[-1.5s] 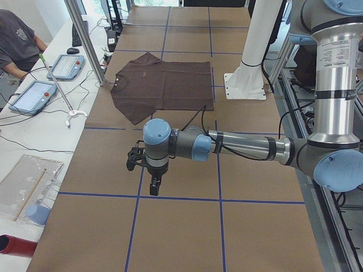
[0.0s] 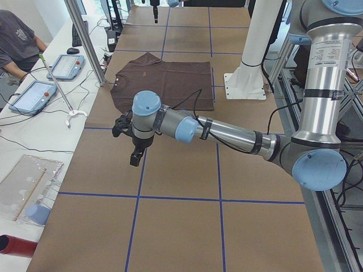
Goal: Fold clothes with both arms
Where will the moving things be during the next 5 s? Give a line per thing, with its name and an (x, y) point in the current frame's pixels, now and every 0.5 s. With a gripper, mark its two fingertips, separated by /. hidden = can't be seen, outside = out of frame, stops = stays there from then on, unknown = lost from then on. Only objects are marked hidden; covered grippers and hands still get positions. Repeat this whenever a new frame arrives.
robot's left gripper: (136, 164)/(145, 147) (132, 162)/(141, 146) (131, 163)/(141, 147) (130, 163)/(141, 147) (131, 163)/(141, 147) (130, 163)/(140, 147) (130, 162)/(140, 147) (130, 165)/(140, 149) (130, 166)/(140, 150) (126, 160)/(137, 145) (128, 126)/(134, 113)
robot's right gripper: (157, 24)/(156, 20) (150, 43)/(150, 38) (148, 52)/(149, 46) (147, 55)/(148, 49) (149, 56)/(149, 51) (149, 56)/(149, 53) (147, 54)/(147, 54) (142, 57)/(142, 56) (141, 66)/(141, 66) (142, 69)/(141, 65) (148, 61)/(149, 55)

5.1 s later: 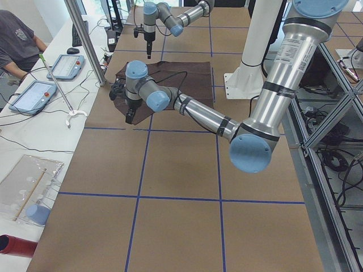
robot's left gripper: (131, 120)/(136, 107) (132, 121)/(134, 108) (133, 124)/(134, 112) (133, 126)/(135, 115) (134, 127)/(135, 117) (133, 126)/(134, 119) (134, 123)/(134, 121) (135, 108)/(135, 108) (135, 90)/(135, 90) (138, 90)/(138, 90) (140, 90)/(139, 83)
robot's right gripper: (151, 56)/(152, 50) (159, 36)/(159, 30) (161, 35)/(161, 29) stops

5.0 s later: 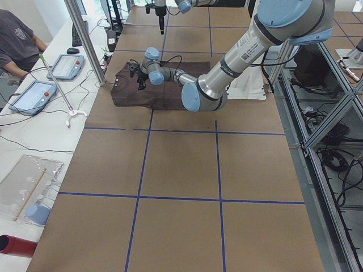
robot's left gripper: (140, 90)/(139, 83) (148, 93)/(148, 82) (160, 94)/(162, 82) (167, 87)/(170, 75) (167, 86)/(170, 74) (168, 86)/(170, 74) (168, 85)/(170, 73) (168, 85)/(170, 73) (168, 85)/(170, 73) (179, 91)/(179, 78) (207, 98)/(202, 87)
robot's right gripper: (163, 35)/(163, 29) (169, 39)/(170, 34) (187, 52)/(188, 46) (202, 62)/(203, 57) (207, 65)/(208, 59) (207, 66)/(209, 60) (208, 66)/(209, 60) (208, 65)/(208, 62) (209, 63)/(209, 63) (209, 61)/(209, 61) (207, 57)/(207, 57)

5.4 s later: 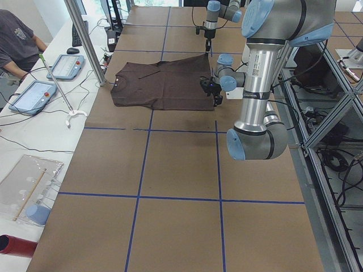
dark brown T-shirt: (164, 84) (164, 84) (164, 84) (164, 84) (165, 83) (167, 82) (172, 81) (176, 81) (172, 83) (168, 84) (164, 84)
robot's left gripper: (214, 106)/(209, 97) (215, 111)/(210, 102) (216, 112)/(210, 104) (214, 111)/(211, 107) (213, 109)/(212, 107) (213, 101)/(213, 100) (217, 93)/(217, 92) (227, 84)/(227, 84) (215, 81)/(215, 81) (191, 81)/(191, 81) (167, 88)/(167, 88)
robot's right gripper: (207, 56)/(207, 56) (206, 56)/(206, 56) (206, 56)/(206, 56) (206, 56)/(206, 55) (206, 55)/(206, 55) (207, 54)/(207, 53) (214, 48)/(214, 48) (222, 43)/(222, 43) (201, 50)/(201, 50) (176, 54)/(176, 54) (163, 53)/(163, 53)

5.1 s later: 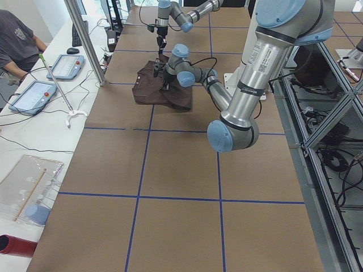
robot's left gripper: (162, 91)/(162, 91) (147, 99)/(147, 99) (141, 98)/(141, 98) (139, 94)/(139, 94) (137, 94)/(137, 94) (137, 96)/(137, 89) (140, 94)/(141, 83) (142, 90)/(143, 78) stops
robot's right gripper: (161, 53)/(161, 53) (153, 53)/(153, 53) (149, 52)/(148, 52) (148, 53)/(148, 53) (149, 53)/(149, 53) (151, 56)/(149, 53) (167, 62)/(165, 57) (180, 62)/(178, 57) (184, 64)/(182, 60) (185, 65)/(184, 63) (186, 63)/(186, 63)

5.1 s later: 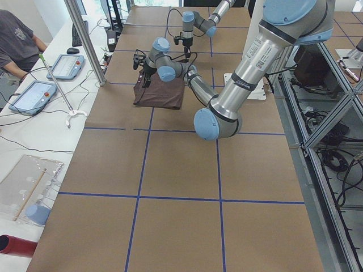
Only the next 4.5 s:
dark brown T-shirt: (161, 83) (173, 80) (186, 77) (192, 75) (192, 75) (192, 75) (191, 75) (190, 76) (185, 79) (178, 83)
robot's left gripper: (143, 87)/(144, 75) (144, 86)/(144, 74) (148, 83)/(148, 71) (164, 90)/(162, 78) (188, 97)/(184, 86) (191, 102)/(187, 93) (189, 102)/(187, 98) (186, 100)/(186, 100) (174, 99)/(174, 99) (148, 99)/(148, 99)
robot's right gripper: (187, 62)/(187, 62) (211, 59)/(211, 59) (229, 59)/(228, 58) (218, 55)/(215, 52) (201, 47)/(199, 46) stops

